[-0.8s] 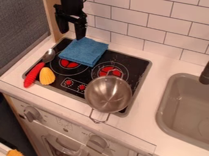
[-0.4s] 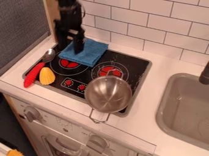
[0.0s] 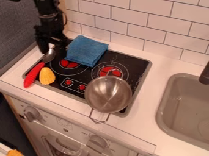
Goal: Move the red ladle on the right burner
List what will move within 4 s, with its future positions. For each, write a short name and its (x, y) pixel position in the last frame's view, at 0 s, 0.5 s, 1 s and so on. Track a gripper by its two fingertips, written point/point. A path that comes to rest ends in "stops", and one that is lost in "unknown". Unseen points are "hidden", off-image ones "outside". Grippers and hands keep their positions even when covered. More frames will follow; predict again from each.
red-handled metal ladle: (39, 68) (39, 68) (39, 68) (39, 68) (40, 60) (52, 45) (94, 58) (103, 61) (104, 63)
black robot gripper: (44, 53)/(61, 59) (30, 59)/(48, 65) (25, 67)/(43, 71) (30, 68)/(42, 71) (34, 61)/(42, 64) (47, 46)/(56, 50) (89, 59)/(98, 63) (95, 62)/(106, 65) (91, 59)/(108, 65)

